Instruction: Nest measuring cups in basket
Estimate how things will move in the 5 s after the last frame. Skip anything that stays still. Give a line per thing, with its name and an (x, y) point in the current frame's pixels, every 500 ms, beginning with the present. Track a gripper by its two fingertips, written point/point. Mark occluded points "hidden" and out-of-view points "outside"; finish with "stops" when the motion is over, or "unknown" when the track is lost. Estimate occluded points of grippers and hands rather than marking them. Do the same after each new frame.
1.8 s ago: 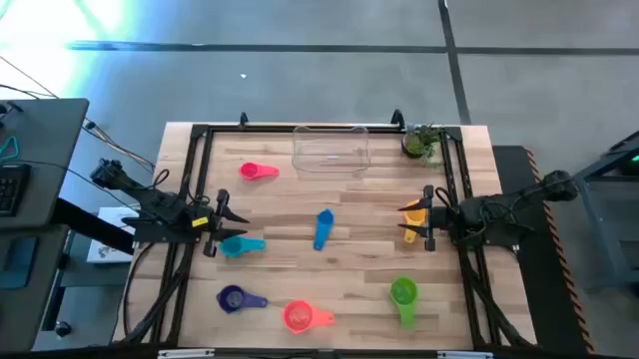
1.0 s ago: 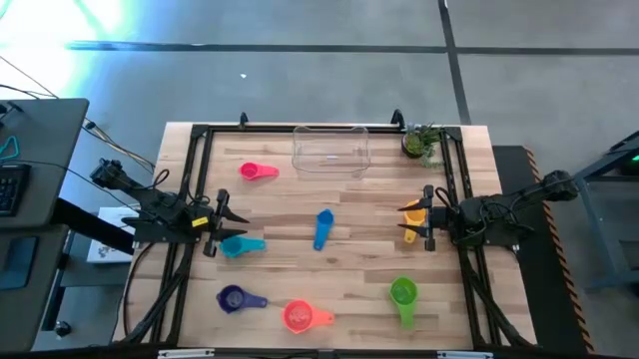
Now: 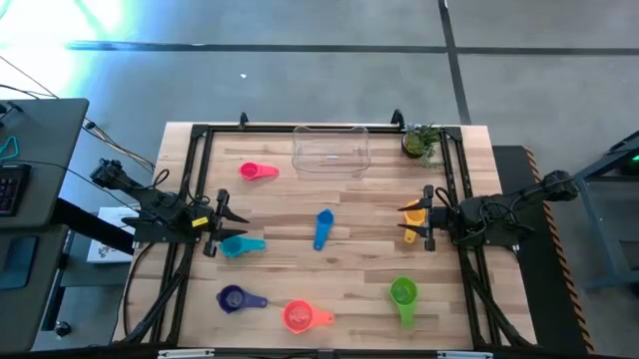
robot's left gripper: (249, 225)/(247, 233) (249, 225)/(247, 232) (249, 225)/(247, 232) (249, 225)/(247, 232) (246, 219)/(244, 226) (253, 214)/(252, 223) (275, 239)/(275, 247) (287, 270)/(287, 278) (296, 288)/(295, 298) (296, 292)/(296, 304) (296, 295)/(295, 307)

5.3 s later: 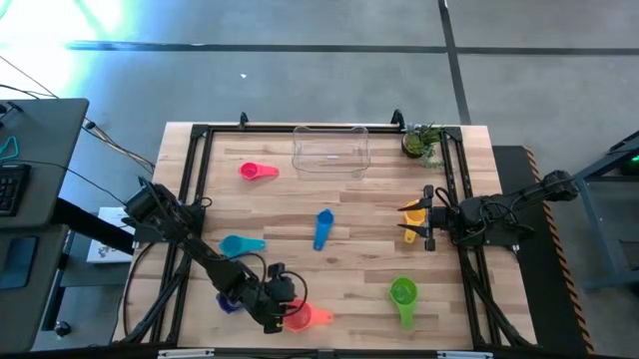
coral measuring cup: (304, 315) (301, 318) (304, 314) (316, 296) (318, 291) stops
robot's left gripper: (295, 299)/(295, 308) (296, 302)/(296, 305) (302, 298)/(302, 299) (312, 281)/(312, 281) (314, 276)/(314, 276) (313, 274)/(314, 277) (313, 271)/(315, 279) (315, 261)/(315, 271) (307, 236)/(307, 247) (291, 217)/(291, 228) (282, 209)/(282, 220)

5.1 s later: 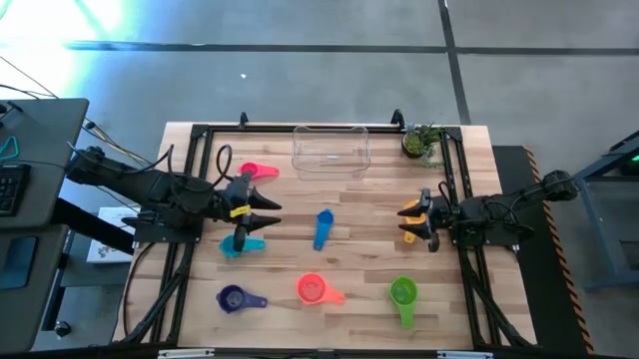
robot's right gripper: (398, 226)/(397, 215) (409, 219)/(404, 209) (396, 222)/(395, 213) (383, 252)/(390, 244) (381, 290)/(390, 282) (386, 305)/(396, 297) (387, 304)/(397, 296) (389, 304)/(399, 296) (392, 305)/(398, 300) (395, 302)/(395, 302) (387, 298)/(387, 298)

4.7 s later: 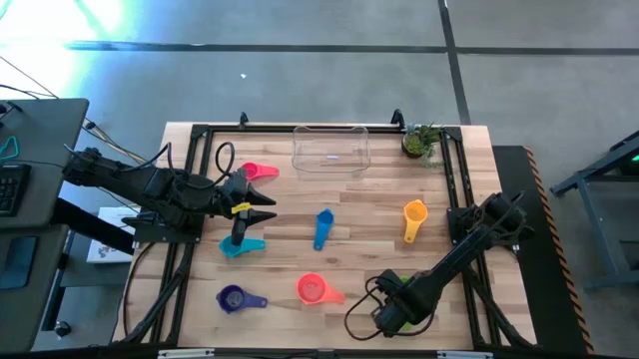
green measuring cup: (403, 298) (389, 287) (345, 271) (321, 265) (321, 276) (321, 287) stops
robot's left gripper: (276, 205)/(276, 215) (270, 201)/(269, 211) (259, 199)/(259, 208) (254, 204)/(255, 212) (253, 204)/(254, 212) (253, 204)/(254, 212) (253, 204)/(254, 212) (253, 204)/(254, 212) (253, 204)/(254, 212) (252, 204)/(254, 212) (247, 205)/(249, 213)
robot's right gripper: (395, 302)/(395, 302) (375, 291)/(375, 291) (341, 281)/(341, 281) (321, 273)/(321, 273) (317, 283)/(317, 283) (320, 298)/(320, 298) (318, 297)/(318, 297) (320, 297)/(320, 296) (322, 299)/(321, 293) (320, 295)/(319, 288) (332, 263)/(331, 255)

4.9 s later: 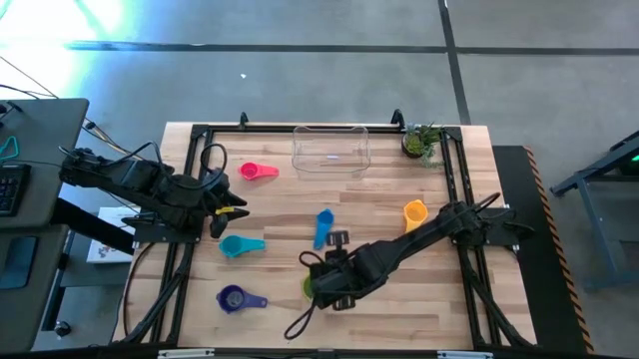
purple measuring cup: (239, 299) (239, 299) (239, 299) (239, 299) (239, 299) (239, 299) (239, 299) (239, 299) (237, 299) (240, 296) (259, 288)
robot's left gripper: (247, 205)/(249, 213) (246, 205)/(248, 213) (241, 222)/(242, 231) (236, 247)/(236, 255) (228, 268)/(228, 277) (225, 277)/(226, 286) (227, 277)/(228, 287) (229, 279)/(230, 288) (230, 281)/(231, 287) (232, 283)/(232, 283) (249, 276)/(249, 276)
robot's right gripper: (329, 268)/(328, 260) (339, 244)/(338, 236) (339, 232)/(339, 224) (346, 208)/(347, 200) (350, 186)/(352, 178) stops

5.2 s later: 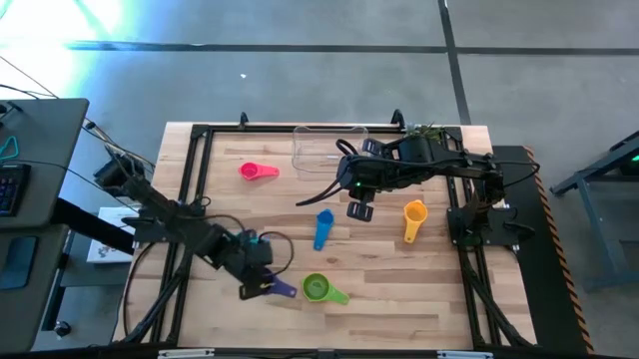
purple measuring cup: (271, 284) (288, 286) (306, 288) (320, 289) stops
robot's left gripper: (265, 269)/(265, 270) (293, 260)/(293, 261) (310, 265)/(310, 266) (316, 275)/(316, 275) (316, 274)/(316, 275) (316, 273)/(316, 274) (313, 274)/(313, 277) (314, 271)/(314, 276) (314, 272)/(313, 277) (311, 266)/(311, 271) (298, 259)/(298, 265)

